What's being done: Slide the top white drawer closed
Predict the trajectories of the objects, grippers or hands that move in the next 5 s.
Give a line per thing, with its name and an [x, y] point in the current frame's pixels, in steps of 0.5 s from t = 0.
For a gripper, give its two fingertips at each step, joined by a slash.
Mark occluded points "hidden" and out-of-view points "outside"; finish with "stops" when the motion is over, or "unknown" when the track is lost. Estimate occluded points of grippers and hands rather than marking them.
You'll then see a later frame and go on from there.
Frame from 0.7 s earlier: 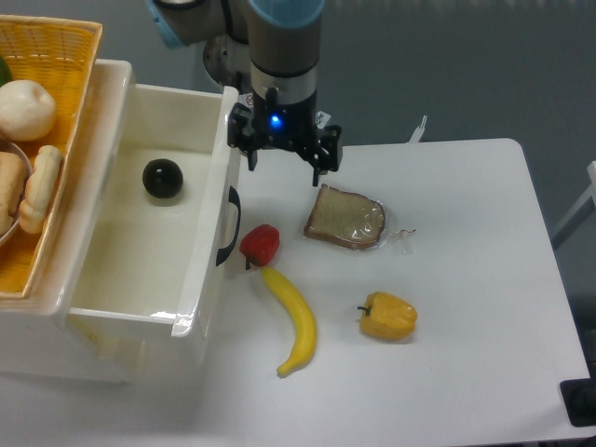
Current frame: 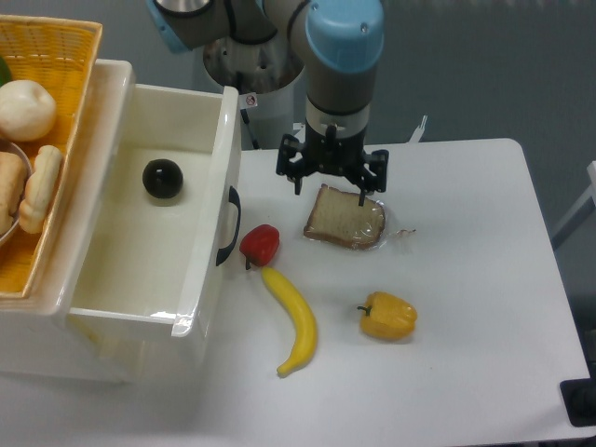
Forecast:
top white drawer: [155, 209] [155, 209] [155, 209] [150, 208] [141, 207] [132, 206] [112, 204] [89, 201] [71, 198] stops
black ball: [162, 179] [161, 178] [160, 178] [156, 177] [148, 177] [140, 176] hidden hidden hidden hidden hidden
gripper: [359, 199]/[301, 189] [371, 214]/[315, 206] [360, 223]/[306, 221] [328, 245]/[277, 242] [312, 250]/[260, 245] [294, 250]/[242, 244] [262, 252]/[209, 241] [241, 252]/[188, 239] [235, 252]/[183, 238] [248, 252]/[196, 239] [361, 240]/[309, 223]

